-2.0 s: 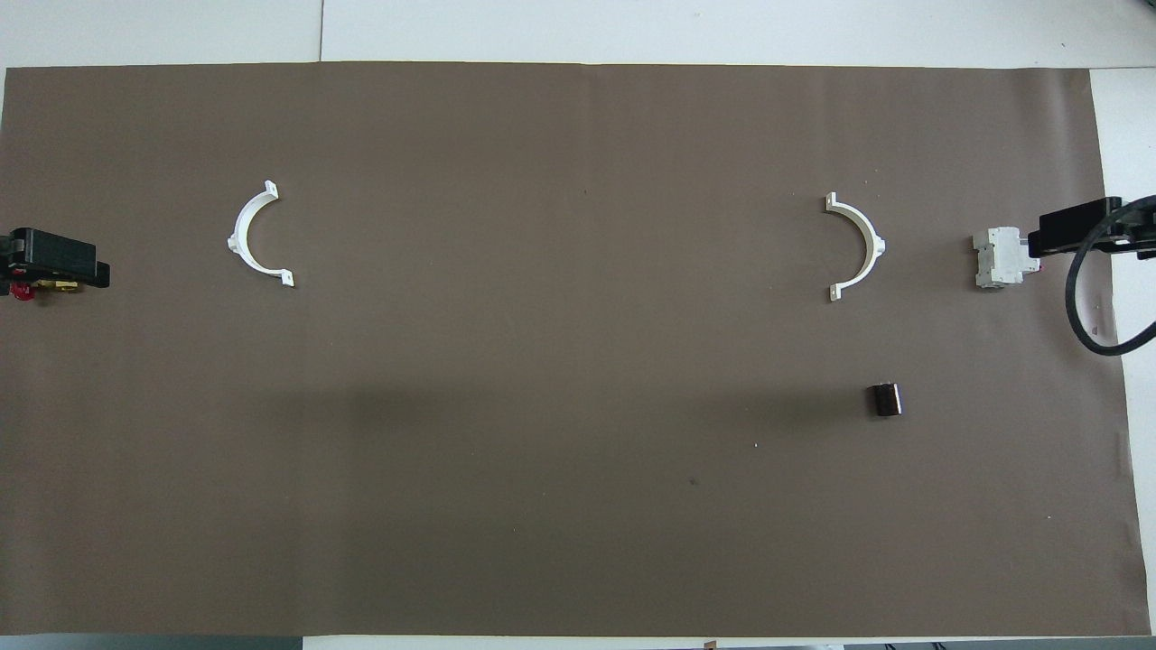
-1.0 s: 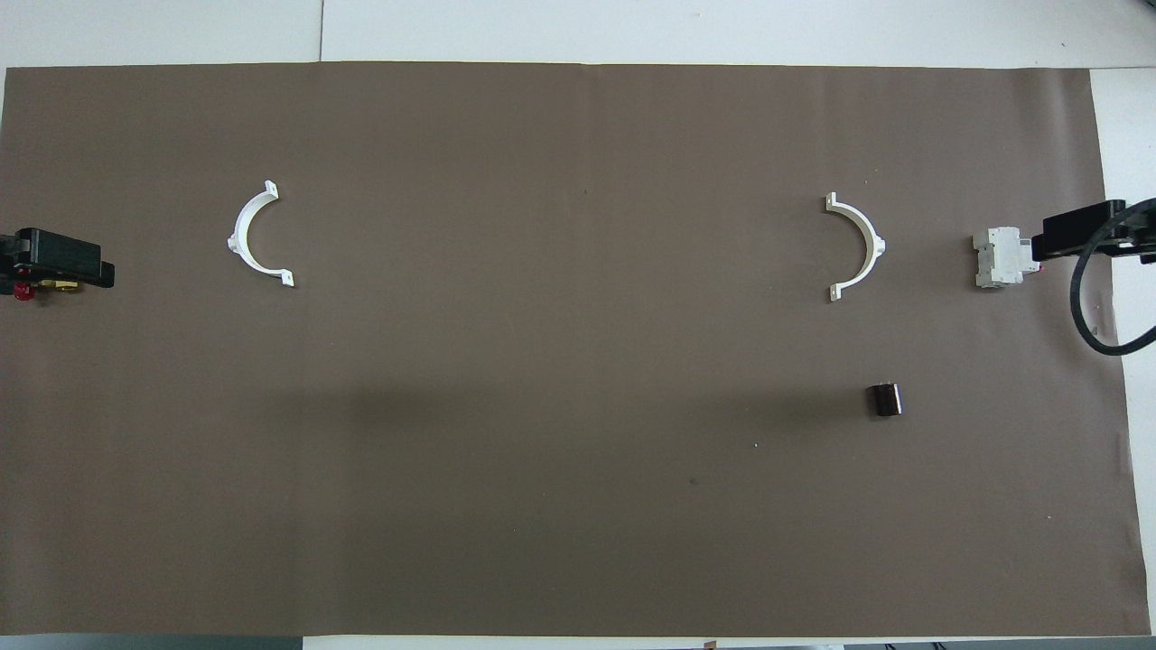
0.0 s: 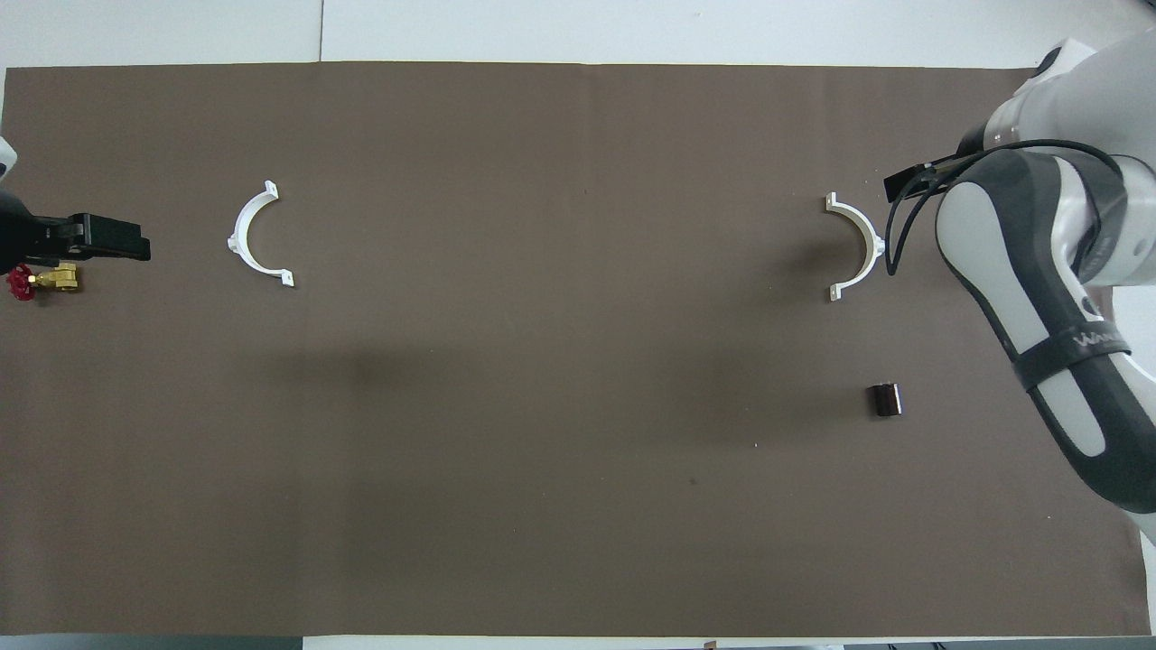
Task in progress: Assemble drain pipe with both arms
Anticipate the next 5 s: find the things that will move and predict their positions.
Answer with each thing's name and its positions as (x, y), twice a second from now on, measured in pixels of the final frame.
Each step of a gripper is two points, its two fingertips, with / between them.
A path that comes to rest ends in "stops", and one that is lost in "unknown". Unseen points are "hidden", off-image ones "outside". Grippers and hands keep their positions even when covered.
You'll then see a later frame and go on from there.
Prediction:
white half-ring pipe clamp: (258, 235) (258, 235) (258, 235) (258, 235) (258, 236) (258, 239) (254, 232) (229, 218) (195, 218) (163, 221) (165, 225)
white half-ring pipe clamp: (856, 246) (856, 246) (856, 246) (856, 246) (855, 245) (837, 240) (723, 220) (588, 256) hidden hidden (536, 283)
robot's left gripper: (138, 248)/(50, 255) (205, 228)/(132, 233) (240, 227)/(174, 233) (258, 235)/(198, 241) (253, 244)/(217, 248) (243, 244)/(230, 246) (242, 239)/(228, 241) (213, 222)/(198, 225) (181, 224)/(166, 227) (140, 229)/(122, 231) (137, 233)/(119, 235)
robot's right gripper: (966, 176)/(894, 193) (909, 205)/(855, 222) (892, 232)/(852, 243) (898, 241)/(860, 250) (886, 243)/(864, 248) (875, 231)/(862, 235) (742, 218)/(728, 219) (597, 260)/(583, 259) (570, 282)/(557, 283) (573, 273)/(546, 275) (680, 205)/(606, 203)

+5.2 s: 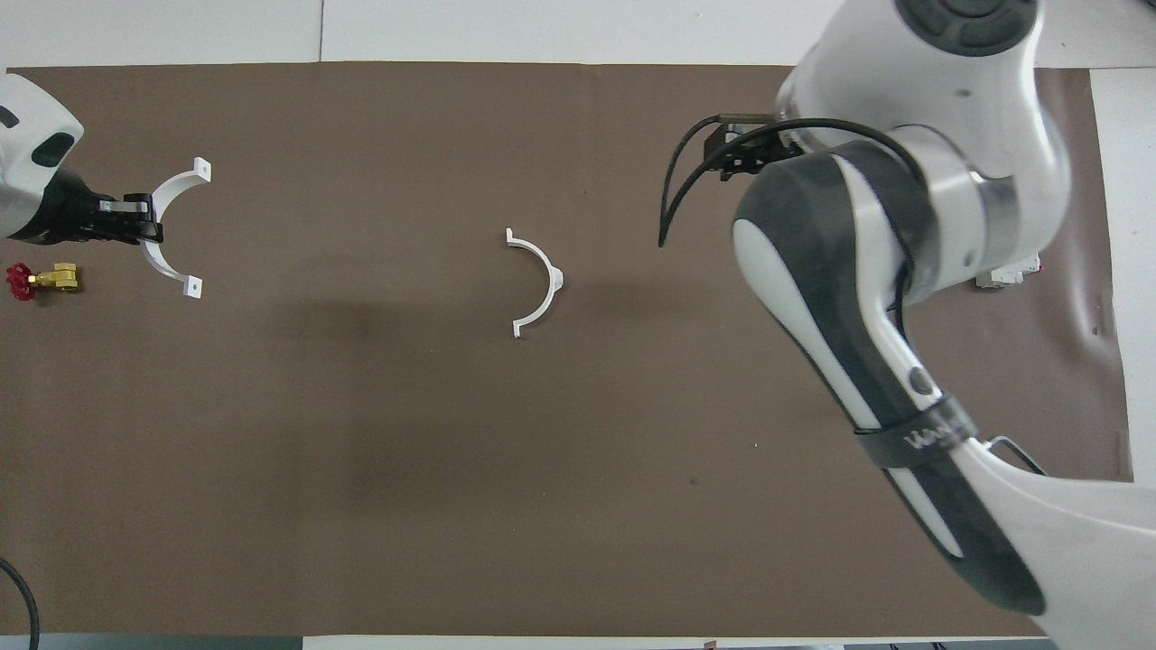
white half-ring pipe clamp: (172, 227) (308, 230) (413, 243) (455, 264) (467, 273) (479, 282) stops
robot's left gripper: (156, 232)/(138, 233) (289, 233)/(272, 235) (395, 247)/(380, 249) (441, 269)/(427, 271) (455, 280)/(441, 282) (466, 287)/(452, 289) (468, 281)/(454, 283) (468, 286)/(454, 288) (470, 287)/(456, 289) (481, 283)/(441, 289) (427, 245)/(362, 262)
robot's right gripper: (830, 179)/(745, 172) (1058, 209)/(958, 198) (1128, 259)/(1024, 250) outside/(1056, 273) outside/(1063, 265) outside/(1059, 265) outside/(1061, 268) outside/(1056, 271) stops

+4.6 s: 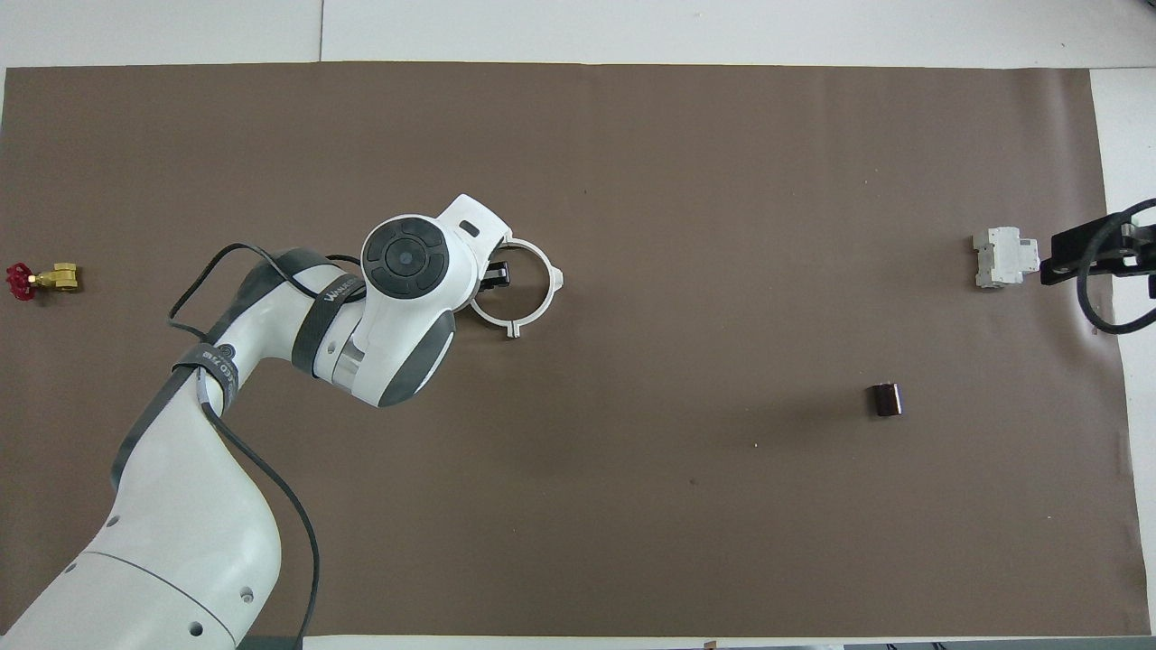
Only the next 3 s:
robot's left gripper: (483, 281)/(437, 288) (413, 240)/(347, 258) (299, 232)/(225, 247) (148, 263)/(64, 274) (53, 263)/outside (64, 271)/outside (61, 270)/outside

